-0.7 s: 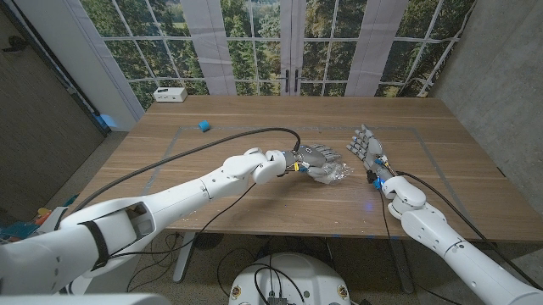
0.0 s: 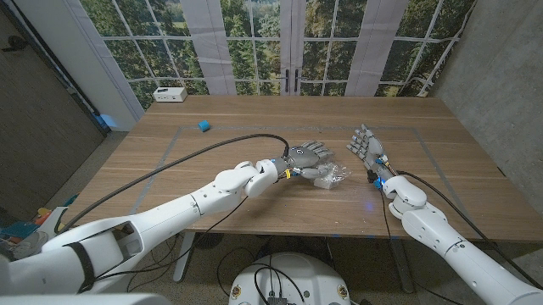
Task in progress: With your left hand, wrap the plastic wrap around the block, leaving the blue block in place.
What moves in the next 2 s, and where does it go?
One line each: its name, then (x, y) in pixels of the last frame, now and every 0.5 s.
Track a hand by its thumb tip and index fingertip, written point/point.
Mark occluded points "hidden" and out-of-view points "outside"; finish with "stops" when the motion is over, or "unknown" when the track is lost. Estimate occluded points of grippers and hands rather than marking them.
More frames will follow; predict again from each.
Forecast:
left robot hand: (327, 172)/(333, 152) (325, 154)/(328, 137) (318, 141)/(320, 125) (302, 129)/(300, 108) (285, 116)/(280, 99)
right robot hand: (362, 125)/(356, 131) (362, 124)/(355, 130) (360, 122)/(353, 129) (356, 119)/(349, 125) (351, 112)/(345, 118)

